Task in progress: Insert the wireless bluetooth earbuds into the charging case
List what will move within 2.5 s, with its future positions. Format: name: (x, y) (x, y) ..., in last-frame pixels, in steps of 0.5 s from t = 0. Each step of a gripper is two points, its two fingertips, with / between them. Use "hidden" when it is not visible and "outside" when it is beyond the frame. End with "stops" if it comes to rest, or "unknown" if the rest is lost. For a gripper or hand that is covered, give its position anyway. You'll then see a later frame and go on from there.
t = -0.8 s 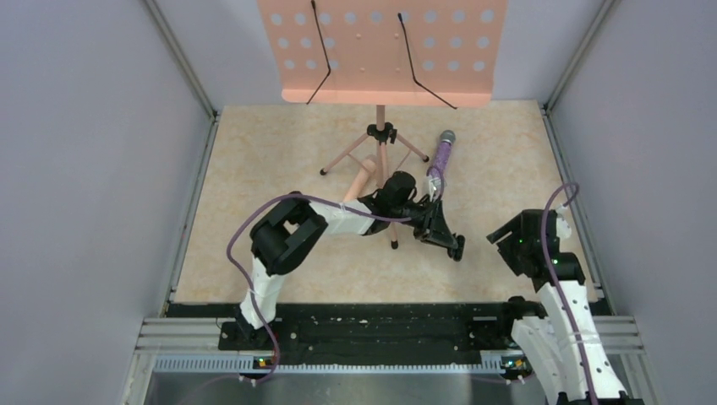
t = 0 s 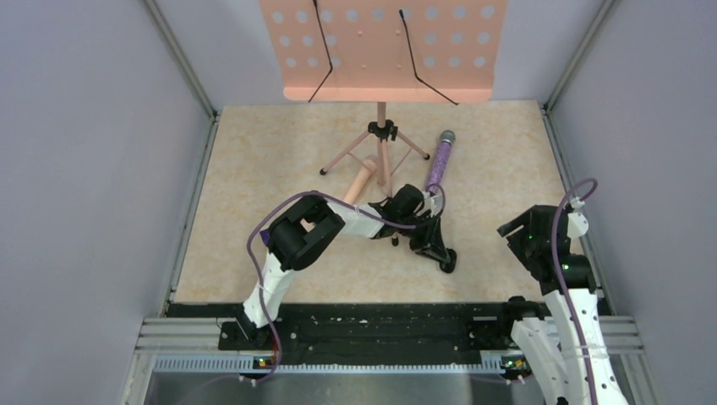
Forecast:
robot's left gripper: (445, 261)/(449, 260) (440, 263)/(444, 264) (441, 265)/(445, 265) (430, 263)/(450, 265) (426, 261)/(448, 268) (352, 242)/(383, 246)
robot's right gripper: (504, 228)/(519, 247) (500, 227)/(515, 246) (499, 226)/(514, 245) (498, 226)/(513, 245) (489, 231)/(506, 248) (467, 233)/(492, 253)

